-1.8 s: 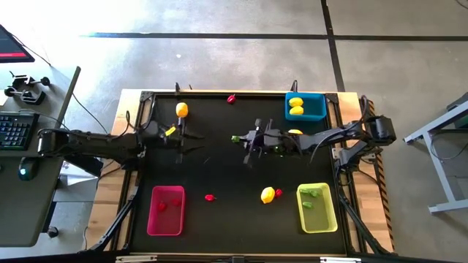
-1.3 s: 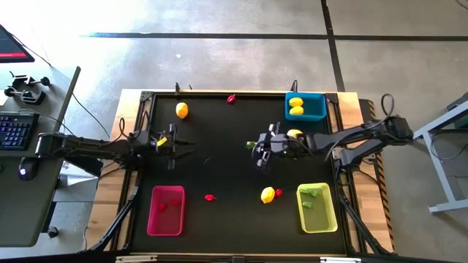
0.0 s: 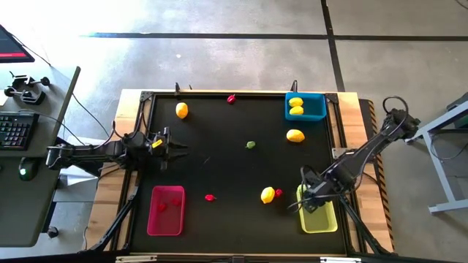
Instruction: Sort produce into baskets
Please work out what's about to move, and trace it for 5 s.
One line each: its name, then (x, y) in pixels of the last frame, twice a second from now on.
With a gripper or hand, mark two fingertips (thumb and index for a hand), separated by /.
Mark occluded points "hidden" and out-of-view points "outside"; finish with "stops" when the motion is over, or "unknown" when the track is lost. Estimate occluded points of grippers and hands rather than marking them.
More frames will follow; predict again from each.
orange-yellow lemon: (295, 136) (295, 136) (295, 136) (295, 136) (295, 136) (295, 136) hidden (295, 136) (295, 136) (290, 137) (282, 138)
right gripper: (303, 205)/(307, 209) (307, 203)/(312, 207) (312, 201)/(316, 205) (315, 201)/(320, 205) (312, 199)/(321, 207) (296, 173)/(305, 185) (291, 139)/(294, 153) (295, 127)/(295, 144) (294, 128)/(294, 144) (289, 131)/(290, 144) (281, 132)/(281, 145)

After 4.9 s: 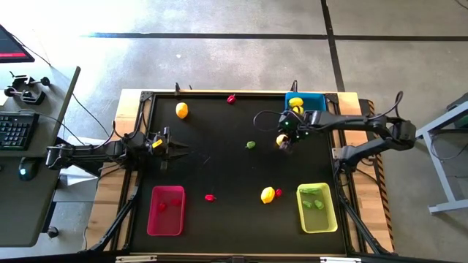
orange-yellow lemon: (284, 140) (273, 129) (296, 107) (308, 101) (310, 104) (310, 105) (309, 105) (311, 106) (312, 107) hidden (312, 107)
right gripper: (283, 134)/(284, 147) (273, 123)/(271, 136) (298, 101)/(294, 112) (311, 95)/(305, 106) (314, 99)/(306, 108) (313, 100)/(305, 109) (313, 100)/(303, 109) (315, 98)/(302, 108) (300, 100)/(290, 112) (270, 113)/(265, 129) (253, 134)/(254, 151)

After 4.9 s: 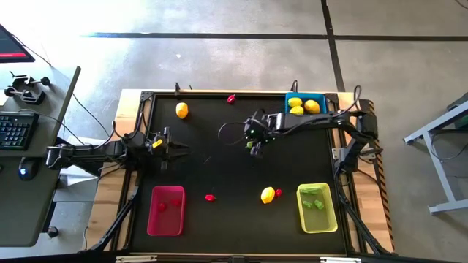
smartphone: hidden hidden hidden hidden (11, 237) (7, 231) (7, 232) (6, 229) (9, 226) stops
right gripper: (253, 134)/(254, 150) (252, 136)/(254, 152) (250, 138)/(253, 151) (249, 140)/(251, 149) (248, 141)/(250, 148) (245, 139)/(246, 146) (252, 143)/(254, 150) (282, 170)/(286, 175) (303, 188)/(307, 193) (309, 192)/(313, 197) (307, 192)/(314, 198)
hand on the left: outside outside outside outside (18, 253)/(13, 232) (12, 245)/(12, 222) (8, 239)/(17, 221) (8, 236)/(13, 219) (6, 236)/(6, 226) (3, 237)/(1, 232) outside

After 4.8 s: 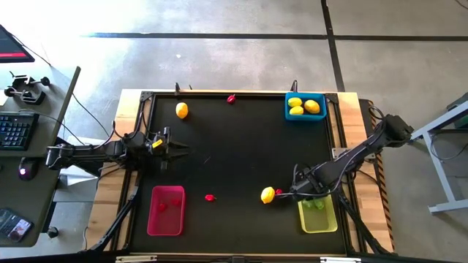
left gripper: (191, 147)/(191, 153) (191, 147)/(191, 153) (191, 147)/(191, 153) (192, 143)/(192, 147) (194, 137)/(194, 140) (205, 123)/(206, 126) (222, 104)/(223, 109) (231, 95)/(234, 102) (230, 94)/(234, 103) (231, 96)/(233, 103) (232, 97)/(234, 104)
right gripper: (309, 192)/(314, 197) (305, 191)/(314, 199) (289, 178)/(297, 189) (277, 156)/(283, 169) (267, 132)/(269, 147) (264, 121)/(264, 137) stops

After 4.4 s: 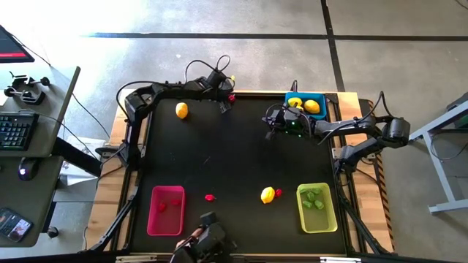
red pepper: (231, 99) (232, 100) (233, 102) (234, 103) (221, 126) (203, 159) (193, 182) (187, 188) hidden hidden hidden
left gripper: (230, 96)/(233, 102) (232, 97)/(234, 103) (233, 99)/(234, 105) (234, 100)/(235, 106) (222, 123)/(222, 129) (205, 156)/(203, 162) (195, 180)/(192, 185) (189, 186)/(186, 191) (174, 199)/(169, 203) (172, 196)/(167, 200) (169, 192)/(164, 196)
hand on the left: (203, 238)/(201, 229) (203, 245)/(202, 237) (204, 251)/(202, 244) (204, 258)/(203, 252) outside outside outside outside outside outside outside

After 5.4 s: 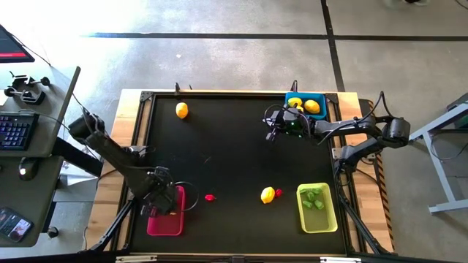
left gripper: (171, 190)/(162, 197) (185, 183)/(179, 191) (196, 174)/(190, 182) (204, 165)/(199, 172) (210, 157)/(206, 164) stops
right gripper: (265, 123)/(265, 139) (264, 125)/(265, 141) (262, 141)/(266, 157) (261, 168)/(267, 181) (260, 190)/(270, 202) (262, 191)/(273, 200) (260, 179)/(269, 188) (278, 138)/(280, 149) (294, 109)/(292, 121) (302, 109)/(299, 121) (310, 109)/(306, 121)

